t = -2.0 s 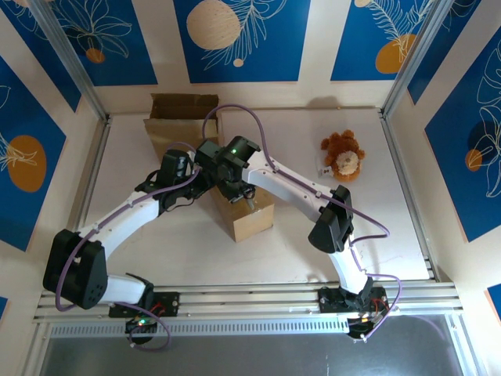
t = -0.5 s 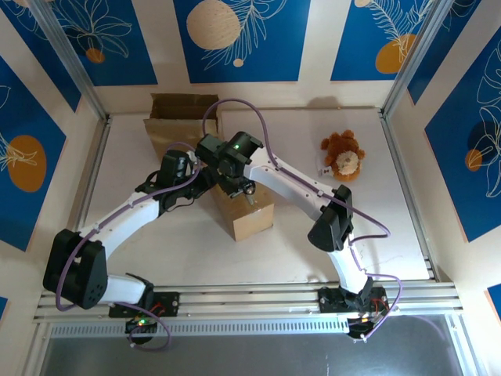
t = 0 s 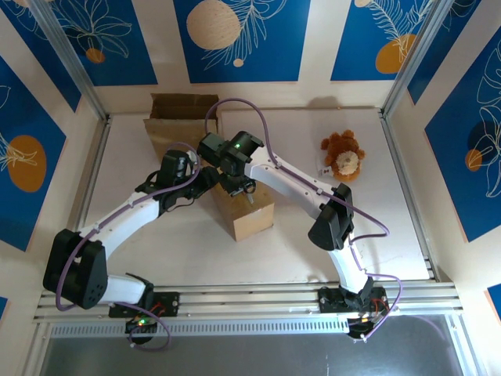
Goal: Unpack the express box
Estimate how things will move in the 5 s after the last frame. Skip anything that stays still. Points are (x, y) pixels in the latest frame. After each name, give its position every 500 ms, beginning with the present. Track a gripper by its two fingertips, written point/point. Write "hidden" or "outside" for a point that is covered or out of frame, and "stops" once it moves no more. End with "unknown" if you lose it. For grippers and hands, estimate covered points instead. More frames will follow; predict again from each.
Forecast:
pink utility knife: (244, 185) (242, 186) (244, 186) (245, 190) (249, 197) (253, 206) (258, 216) (264, 233) (272, 248) (274, 237) (276, 227)
robot's left gripper: (210, 184)/(219, 177) (210, 184)/(219, 177) (210, 184)/(219, 177) (210, 184)/(219, 177) (210, 184)/(219, 177) (211, 184)/(219, 177) (211, 184)/(219, 178) (213, 185)/(221, 179) (213, 185)/(222, 179) (201, 157)/(212, 152) (202, 155)/(209, 154)
robot's right gripper: (240, 187)/(244, 185) (236, 187)/(240, 185) (239, 188)/(243, 185) (241, 192)/(245, 189) (247, 200)/(251, 198) (253, 211)/(257, 208) (257, 221)/(261, 219) (262, 235)/(266, 233) (268, 248)/(273, 246) (306, 233)/(311, 232) (285, 238)/(290, 238)

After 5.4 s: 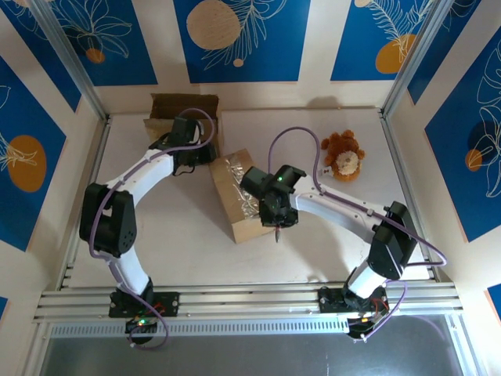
pink utility knife: (278, 219) (283, 207) (287, 196) (291, 188) (292, 191) (288, 194) (294, 192) (294, 198) (294, 204) stops
robot's left gripper: (208, 156)/(214, 155) (192, 175)/(199, 173) (180, 183)/(195, 180) (184, 175)/(208, 172) (193, 179)/(218, 177) (197, 180)/(220, 179) stops
robot's right gripper: (276, 222)/(280, 222) (284, 194)/(289, 194) (287, 194)/(291, 194) (286, 191)/(290, 191) (288, 195)/(293, 195) (284, 199)/(289, 199) (285, 196)/(289, 197) (286, 206)/(290, 208) stops

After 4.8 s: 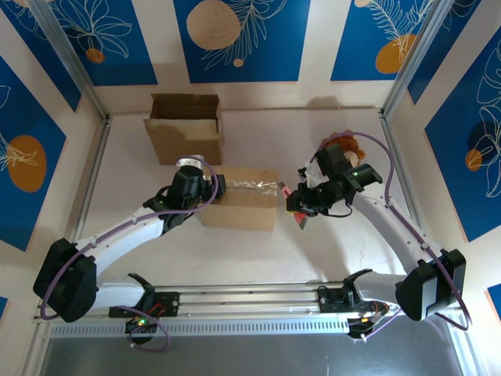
pink utility knife: (293, 205) (293, 204) (291, 203) (289, 212) (287, 220) (287, 228) (289, 233) (296, 235) (287, 239) (275, 211) (261, 179)
robot's left gripper: (197, 181)/(220, 179) (198, 181)/(220, 180) (198, 181)/(220, 179) (199, 181)/(221, 179) (200, 181)/(222, 180) (200, 182)/(222, 180) (200, 181)/(222, 179) (201, 181)/(225, 180) (197, 151)/(218, 153) (193, 164)/(214, 167) (195, 194)/(215, 197)
robot's right gripper: (286, 210)/(290, 211) (287, 208)/(290, 209) (285, 208)/(288, 210) (282, 217)/(285, 218) (280, 226)/(283, 227) (278, 233)/(281, 234) (280, 240)/(284, 242) (292, 240)/(297, 241) (284, 247)/(289, 246) (276, 214)/(280, 214) (263, 166)/(267, 166)

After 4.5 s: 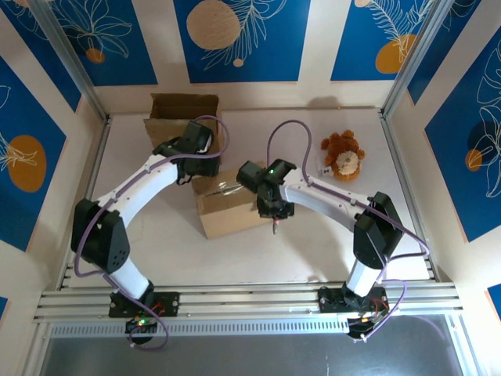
taped cardboard box: (234, 201) (239, 201) (244, 201) (244, 201) (244, 201) (238, 199) stops
pink utility knife: (275, 211) (261, 179) (258, 157) (299, 174) (296, 199) (288, 197) (293, 197) (301, 200) (296, 211) (290, 210) (287, 211)
robot's left gripper: (193, 164)/(213, 167) (195, 194)/(216, 198) (201, 210)/(223, 214) (182, 183)/(211, 186) (199, 171)/(225, 172) (204, 175)/(229, 176) (202, 177)/(225, 179) stops
robot's right gripper: (276, 213)/(280, 213) (263, 166)/(266, 166) (247, 160)/(251, 160) (298, 160)/(302, 160) (296, 211)/(301, 212) (284, 196)/(289, 196) (283, 200)/(287, 201) (294, 199)/(298, 200) (287, 215)/(290, 216) (282, 214)/(285, 216) (279, 216)/(282, 218)

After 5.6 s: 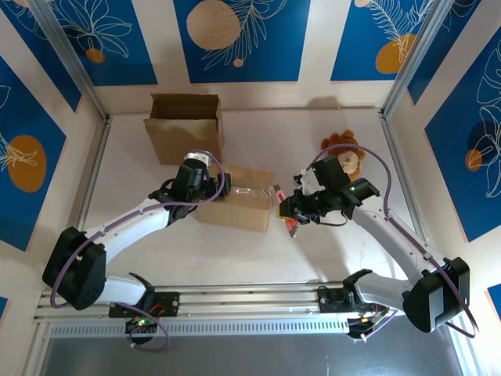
pink utility knife: (286, 211) (284, 211) (282, 219) (280, 227) (283, 234) (295, 227) (307, 211) (302, 211) (297, 211) stops
robot's left gripper: (201, 177)/(225, 178) (200, 177)/(225, 178) (200, 177)/(224, 178) (200, 177)/(224, 178) (200, 177)/(224, 178) (200, 177)/(224, 178) (199, 163)/(227, 167) (197, 152)/(226, 156) (192, 159)/(221, 164) (180, 178)/(208, 181) (193, 233)/(193, 233)
robot's right gripper: (278, 215)/(281, 217) (276, 217)/(279, 218) (275, 226)/(278, 227) (272, 233)/(275, 234) (271, 240)/(274, 241) (287, 231)/(290, 233) (302, 217)/(305, 219) (294, 212)/(297, 214) (290, 214)/(292, 216) (288, 210)/(297, 219) (287, 157)/(310, 167)

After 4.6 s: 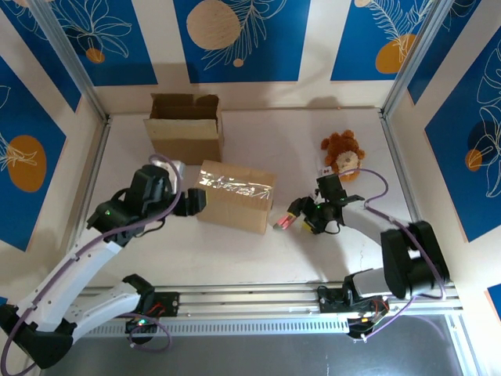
robot's left gripper: (181, 193)/(203, 195) (196, 228)/(196, 228) (194, 208)/(194, 208) (195, 203)/(195, 203) (181, 197)/(202, 186) (202, 191)/(220, 180) (204, 192)/(217, 185) (205, 192)/(217, 184) (207, 191)/(220, 183) (210, 192)/(223, 185) (209, 193)/(224, 185)
robot's right gripper: (290, 213)/(302, 224) (276, 146)/(298, 153) (240, 173)/(260, 179) (238, 191)/(259, 199) (240, 190)/(262, 198) (240, 190)/(262, 198) (233, 185)/(259, 185) (228, 191)/(255, 179) (238, 186)/(260, 174) (246, 165)/(264, 155) (257, 165)/(267, 161)

